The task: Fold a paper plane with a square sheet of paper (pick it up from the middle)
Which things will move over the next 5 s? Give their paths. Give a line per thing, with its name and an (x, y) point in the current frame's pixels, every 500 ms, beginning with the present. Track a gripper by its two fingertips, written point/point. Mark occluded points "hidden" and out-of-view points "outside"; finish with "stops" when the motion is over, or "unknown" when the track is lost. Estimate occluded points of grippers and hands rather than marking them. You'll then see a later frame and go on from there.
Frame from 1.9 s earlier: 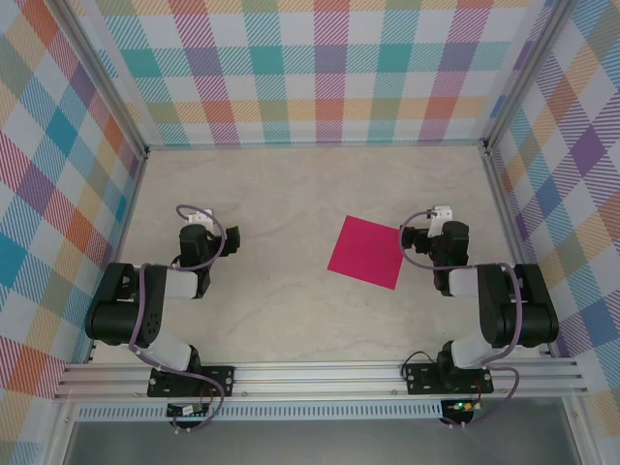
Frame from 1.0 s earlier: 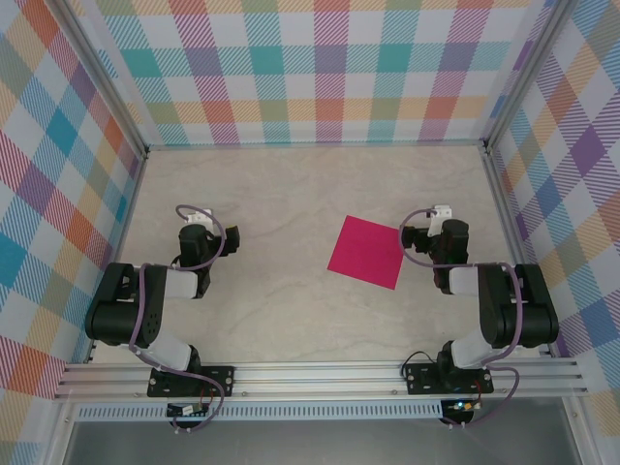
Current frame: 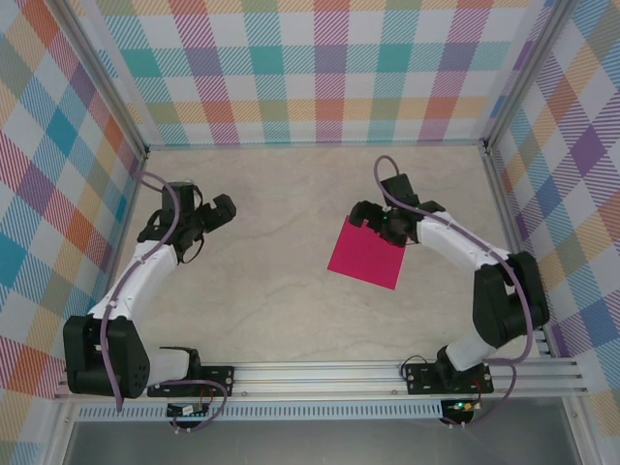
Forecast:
red square paper sheet: (368, 252) (367, 253) (361, 265) (354, 282) (354, 282) (354, 282) (354, 281) (349, 278) (336, 273) (331, 272) (326, 272)
robot's left gripper: (199, 222)/(228, 206) (207, 227)/(235, 211) (209, 228)/(237, 213) (209, 228)/(237, 213) (209, 229)/(237, 213) (209, 229)/(237, 213) (209, 229)/(237, 213) (210, 229)/(238, 213) (224, 245)/(247, 230) (242, 239)/(261, 227) (277, 250)/(291, 242)
robot's right gripper: (356, 219)/(385, 233) (341, 221)/(369, 235) (320, 246)/(349, 253) (320, 269)/(352, 264) (336, 287)/(361, 272) (341, 290)/(367, 275) (342, 289)/(367, 276) (344, 287)/(360, 280) (321, 271)/(326, 271) (310, 257)/(314, 258) (321, 268)/(329, 271)

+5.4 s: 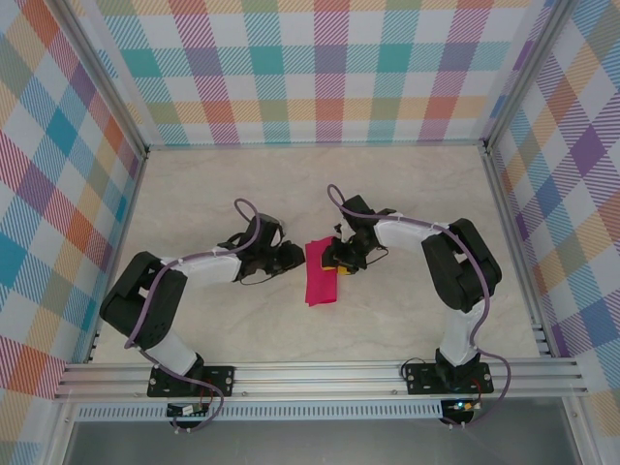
robot's left gripper: (300, 262)/(304, 260) (311, 267)/(312, 267) (311, 269)/(311, 269) (314, 262)/(316, 261) (306, 256)/(314, 253) (307, 259)/(313, 256) (310, 261)/(313, 260) (311, 261)/(313, 260) (312, 263)/(313, 263) (313, 267)/(314, 267) (314, 269)/(314, 269)

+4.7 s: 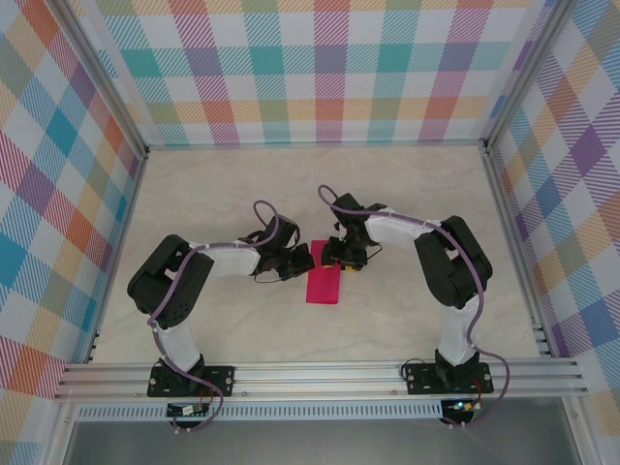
robot's right gripper: (327, 269)/(343, 271) (327, 270)/(343, 272) (326, 260)/(344, 263) (319, 263)/(324, 264) (325, 274)/(329, 275) (331, 278)/(334, 279) (345, 273)/(345, 273) (329, 264)/(329, 264) (337, 263)/(337, 263) (330, 247)/(330, 247) (332, 248)/(333, 248)

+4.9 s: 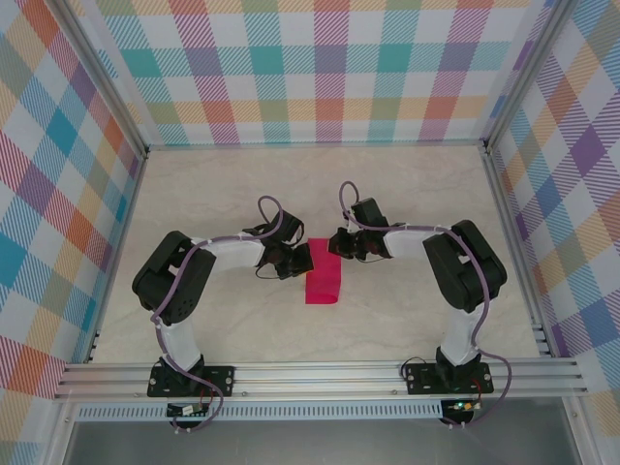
robot's right gripper: (330, 249)/(330, 249) (340, 241)/(341, 241) (329, 240)/(329, 240) (336, 243)/(336, 243) (342, 232)/(342, 232) (330, 288)/(330, 288) (333, 296)/(333, 296) (333, 290)/(333, 290) (329, 294)/(329, 294) (336, 306)/(336, 306) (329, 262)/(330, 262)

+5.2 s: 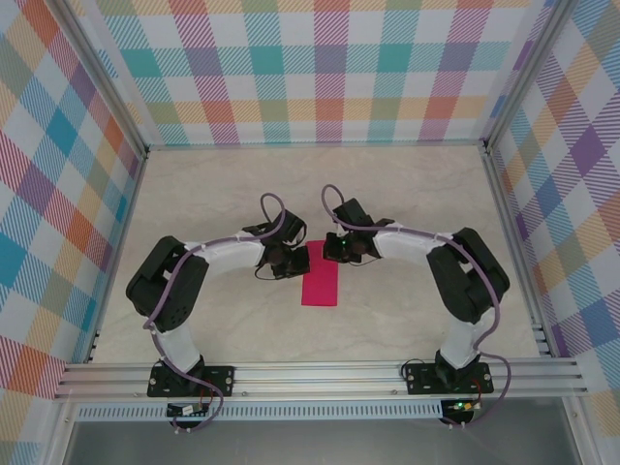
red square paper sheet: (321, 273) (332, 273) (341, 273) stops
robot's left gripper: (305, 271)/(306, 271) (303, 276)/(305, 275) (335, 288)/(336, 287) (344, 290)/(345, 290) (346, 290)/(346, 290) (345, 290)/(345, 290) (343, 290)/(343, 290) (342, 290)/(342, 290) (342, 290)/(342, 290) (342, 290)/(342, 290) (349, 282)/(349, 282)
robot's right gripper: (325, 255)/(326, 255) (338, 253)/(338, 253) (355, 257)/(356, 258) (353, 277)/(353, 277) (351, 282)/(351, 282) (350, 281)/(351, 281) (360, 272)/(360, 272) (374, 258)/(374, 258) (380, 248)/(380, 248) (356, 274)/(356, 274) (355, 271)/(355, 271)

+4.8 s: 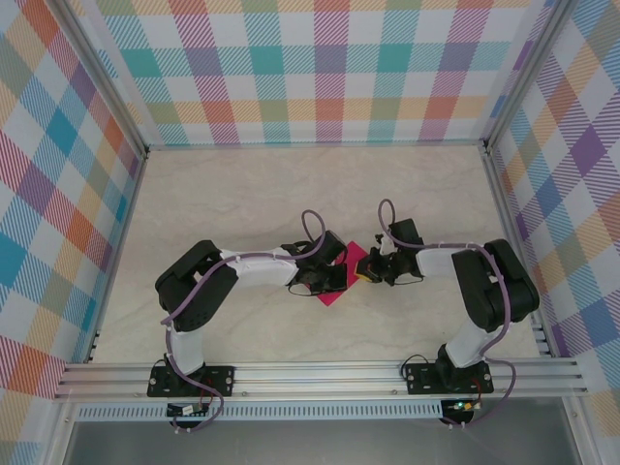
red square paper sheet: (340, 272) (339, 270) (339, 270) (335, 271) (335, 271) (335, 271) (333, 270) (328, 269) stops
robot's left gripper: (343, 288)/(343, 288) (351, 283)/(351, 283) (343, 290)/(343, 290) (333, 299)/(333, 299) (319, 308)/(319, 308) (303, 283)/(314, 280) (293, 282)/(308, 276) (290, 287)/(308, 279) (293, 292)/(311, 283) (294, 292)/(312, 283) (302, 286)/(315, 279)
robot's right gripper: (355, 273)/(356, 273) (354, 271)/(354, 271) (354, 271)/(354, 271) (352, 271)/(352, 271) (351, 271)/(351, 271) (352, 244)/(358, 247) (347, 254)/(356, 258) (330, 245)/(338, 248) stops

